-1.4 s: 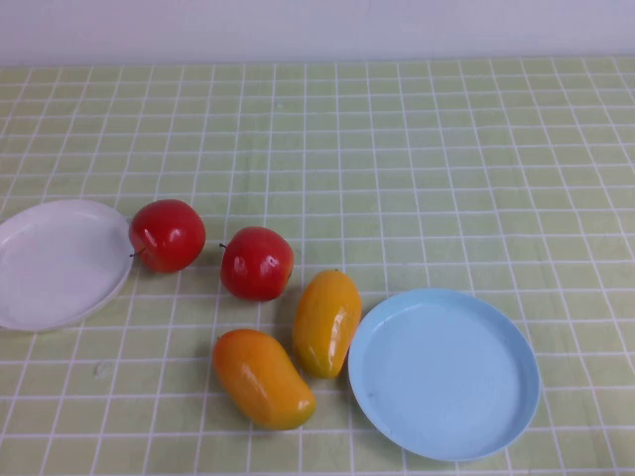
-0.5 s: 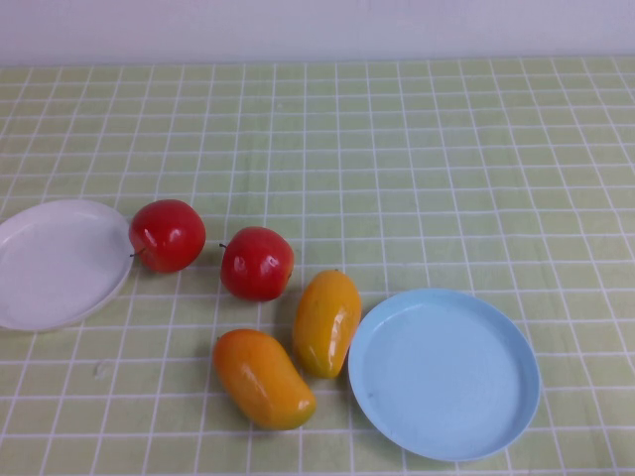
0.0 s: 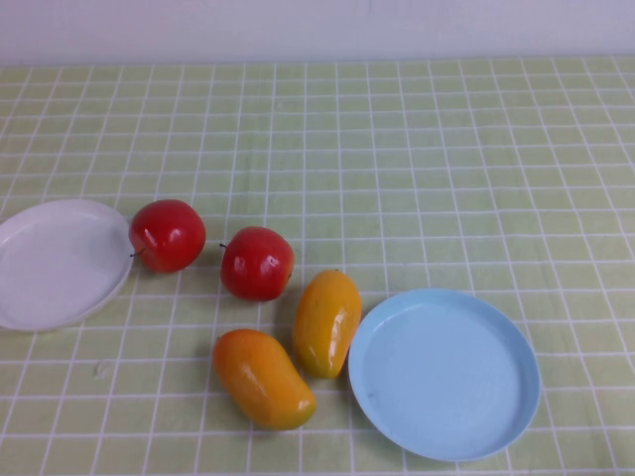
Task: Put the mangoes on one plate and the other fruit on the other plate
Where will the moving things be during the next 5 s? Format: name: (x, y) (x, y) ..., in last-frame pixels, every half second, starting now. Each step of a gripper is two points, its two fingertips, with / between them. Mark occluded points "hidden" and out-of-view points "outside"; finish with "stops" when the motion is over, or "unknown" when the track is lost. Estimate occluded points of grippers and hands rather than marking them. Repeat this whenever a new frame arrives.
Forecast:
red apple: (257, 263) (257, 263) (257, 263) (257, 263) (257, 263) (251, 261) (248, 243) (246, 221) (242, 209) (234, 213) (243, 213)
red apple: (167, 235) (167, 235) (167, 235) (167, 235) (167, 235) (167, 235) (160, 221) (152, 203) (131, 185) (93, 166) (72, 165)
robot's left gripper: outside outside (73, 270)/(73, 270) (238, 242)/(238, 242) (249, 224)/(297, 250) (231, 234)/(284, 258) (231, 235)/(284, 257) (153, 180)/(211, 210) (79, 173)/(145, 184) (223, 188)/(275, 203) (204, 195)/(261, 198)

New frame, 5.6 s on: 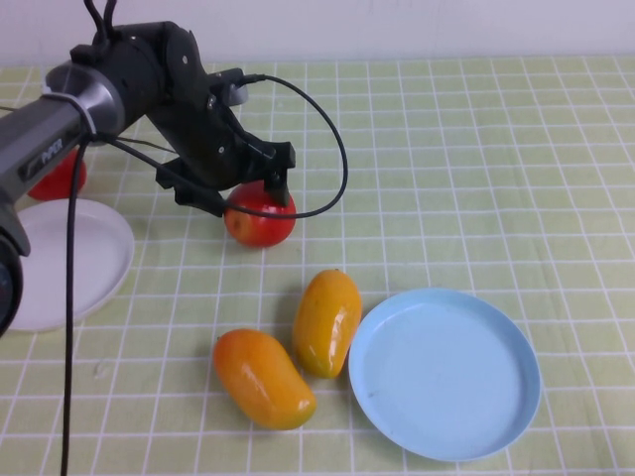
red apple: (259, 212) (261, 207) (220, 201) (62, 213) (31, 279) (36, 263) (28, 241) (28, 214) (35, 218) (37, 235) (14, 257)
robot's left gripper: (227, 211)/(283, 203) (234, 203)/(282, 197) (191, 184)/(243, 189) (28, 195)/(91, 201) outside/(60, 265) outside/(63, 244) outside/(50, 225) outside/(55, 202) outside/(64, 204) outside/(65, 219) (9, 203)/(81, 218)

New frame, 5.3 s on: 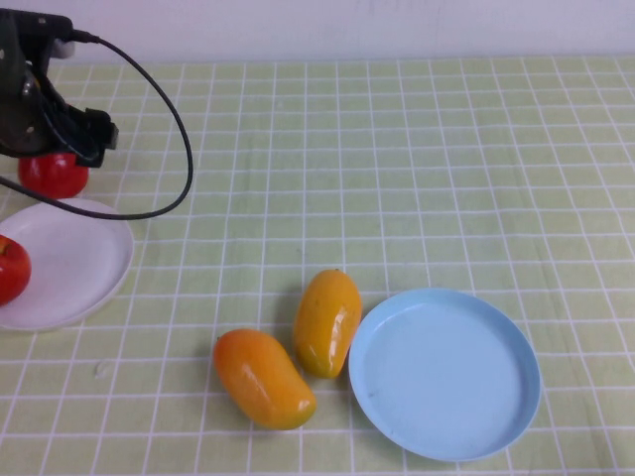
red apple: (0, 271) (21, 256) (27, 274) (26, 272) (11, 264) (1, 266) (8, 267) (2, 262) stops
red apple: (54, 168) (54, 168) (54, 168) (61, 166) (48, 138) (61, 165) (80, 229) (80, 234) (86, 232) (92, 230) (86, 228)
robot's left gripper: (24, 145)/(93, 155) (18, 135)/(82, 138) (19, 151)/(81, 153) (34, 165)/(89, 165) (15, 139)/(71, 140) (14, 140)/(78, 152) (45, 221)/(102, 237) (38, 218)/(102, 239) (9, 175)/(66, 188) outside outside

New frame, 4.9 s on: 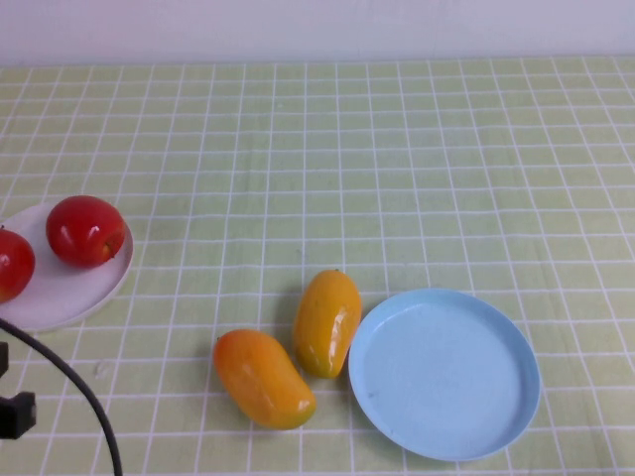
red apple: (85, 231) (86, 217) (91, 225) stops
robot's right gripper: outside outside outside outside outside outside outside outside (448, 332)/(449, 332) (264, 379)/(316, 335) (229, 389)/(281, 338)

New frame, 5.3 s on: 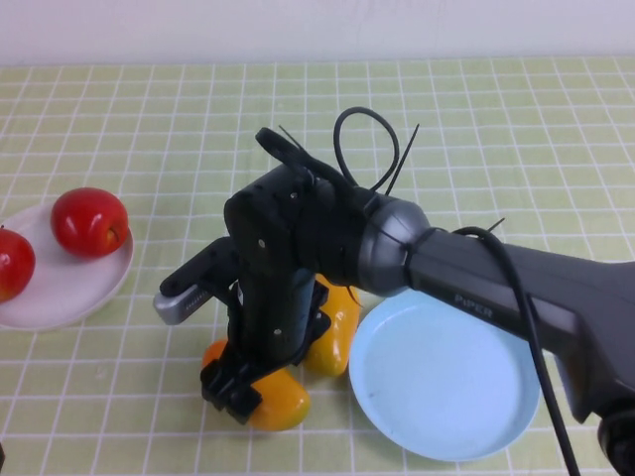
reddish orange mango: (255, 384) (306, 328) (357, 272) (419, 369) (408, 381) (423, 373) (419, 375) (417, 377) (417, 377) (414, 378) (409, 379)
yellow orange mango: (328, 322) (326, 320) (323, 317) (323, 317) (323, 317) (323, 317) (327, 309) (353, 300) (465, 292) (489, 335) (486, 357)
robot's right gripper: (238, 411)/(287, 360) (239, 401)/(278, 362) (331, 294)/(382, 265) (387, 383)/(441, 366) (372, 369)/(442, 351) (303, 290)/(373, 283) (295, 316)/(356, 306) (294, 278)/(348, 265) (405, 246)/(467, 222) (460, 354)/(520, 336) (452, 359)/(515, 341)

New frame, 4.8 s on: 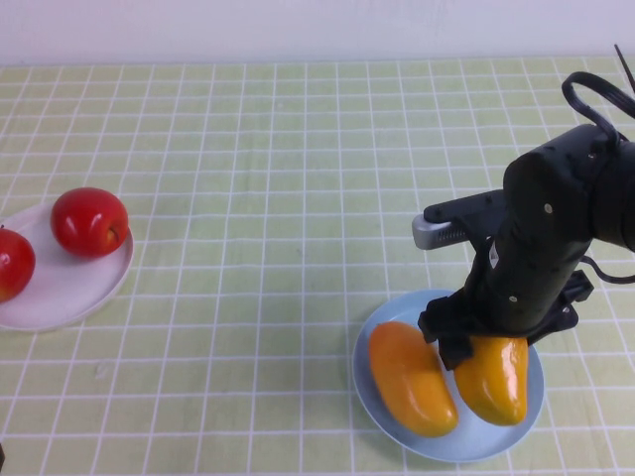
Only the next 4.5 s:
reddish orange mango: (412, 379) (406, 379) (426, 385) (433, 388) stops
yellow orange mango: (491, 369) (479, 340) (484, 330) (486, 324) stops
robot's right gripper: (451, 357)/(514, 340) (455, 351)/(521, 332) (525, 332)/(537, 329) (628, 312)/(629, 312) outside outside outside outside outside outside

